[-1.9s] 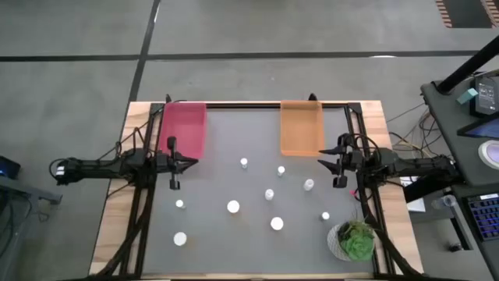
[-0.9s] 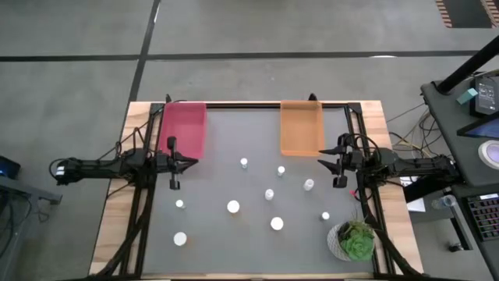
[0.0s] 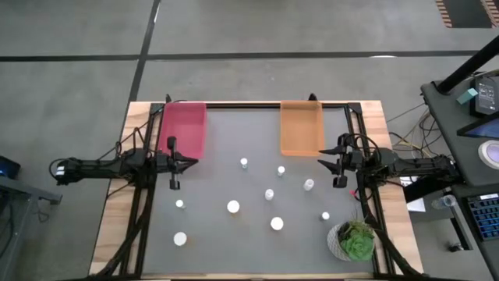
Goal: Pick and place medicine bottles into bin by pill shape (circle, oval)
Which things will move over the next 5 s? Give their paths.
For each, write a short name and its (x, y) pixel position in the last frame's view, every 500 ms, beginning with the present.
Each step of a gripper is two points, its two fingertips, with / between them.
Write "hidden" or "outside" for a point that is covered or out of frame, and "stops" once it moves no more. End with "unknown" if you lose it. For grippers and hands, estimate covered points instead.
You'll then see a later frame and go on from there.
robot's left gripper: (200, 163)/(200, 163) (200, 163)/(200, 163) (194, 155)/(194, 155) (193, 154)/(193, 154) (184, 147)/(184, 147) (181, 135)/(181, 135) (191, 137)/(191, 137) (201, 133)/(201, 133) (208, 131)/(208, 131) stops
robot's right gripper: (314, 162)/(315, 154) (314, 162)/(315, 154) (314, 159)/(314, 154) (315, 157)/(315, 151) (313, 151)/(314, 146) (310, 150)/(312, 144) (297, 146)/(299, 140) (272, 151)/(274, 144) (256, 154)/(258, 147) (243, 159)/(245, 152) (243, 164)/(245, 152)

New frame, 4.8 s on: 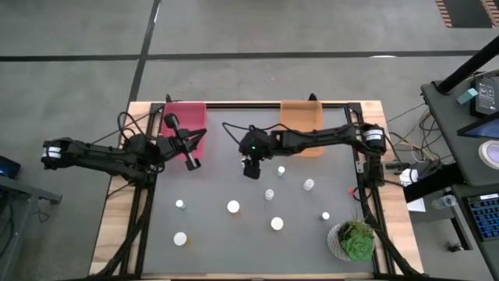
robot's right gripper: (242, 161)/(244, 151) (242, 167)/(244, 155) (241, 166)/(242, 156) (241, 163)/(242, 158) (242, 156)/(244, 151) (265, 116)/(269, 112) (286, 101)/(291, 99) (288, 107)/(293, 106) (290, 113)/(296, 111) (288, 111)/(295, 109) (282, 119)/(288, 114)

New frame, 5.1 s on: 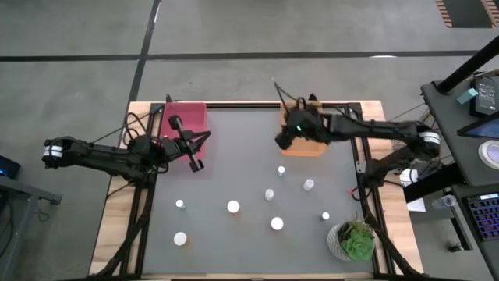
robot's left gripper: (211, 133)/(211, 133) (219, 137)/(219, 137) (232, 138)/(232, 138) (241, 168)/(241, 168) (234, 216)/(234, 216) (232, 214)/(232, 215) (233, 205)/(235, 218) (235, 197)/(237, 213) (232, 199)/(235, 215) stops
robot's right gripper: (281, 126)/(287, 120) (285, 160)/(287, 153) (306, 160)/(306, 154) stops

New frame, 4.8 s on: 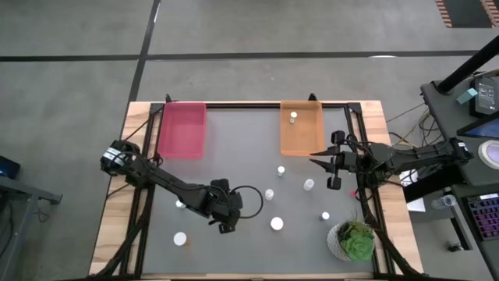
amber pill bottle with white cap: hidden (235, 200) (228, 173) (205, 132) hidden (192, 113) stops
robot's left gripper: (234, 201)/(236, 212) (235, 199)/(236, 210) (227, 165)/(231, 174) (200, 123)/(207, 129) (184, 106)/(192, 110) (188, 108)/(196, 112) (189, 107)/(197, 112) (189, 108)/(197, 112) (187, 107)/(198, 113) (198, 100)/(208, 108) (228, 138)/(231, 153)

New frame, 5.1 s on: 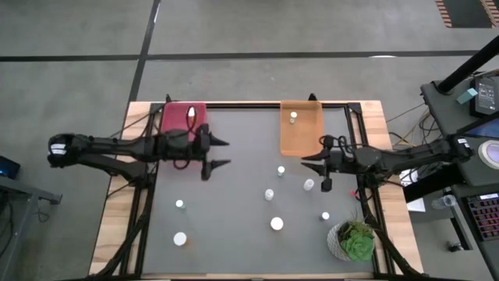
robot's right gripper: (301, 163)/(301, 159) (286, 170)/(286, 166) (280, 179)/(281, 176) (286, 178)/(288, 175) (280, 174)/(287, 169) (277, 174)/(285, 168) (277, 174)/(284, 168) (278, 173)/(282, 169) (273, 170)/(278, 166) (277, 141)/(281, 137) (290, 122)/(294, 119)

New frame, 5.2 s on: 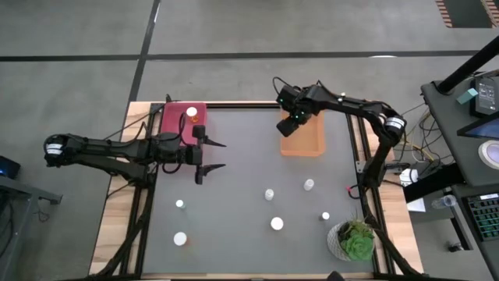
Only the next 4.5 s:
robot's left gripper: (226, 147)/(225, 164) (226, 147)/(225, 163) (226, 147)/(225, 163) (226, 147)/(225, 164) (226, 147)/(225, 164) (226, 147)/(225, 164) (226, 147)/(226, 164) (225, 148)/(226, 164) (237, 146)/(238, 160) (254, 141)/(258, 153)
robot's right gripper: (292, 125)/(296, 122) (293, 128)/(297, 125) (292, 128)/(296, 125) (292, 129)/(296, 126) (290, 128)/(297, 123) (286, 129)/(293, 123) (276, 160)/(279, 151) (275, 174)/(275, 164) (289, 172)/(288, 163) (302, 165)/(302, 157)

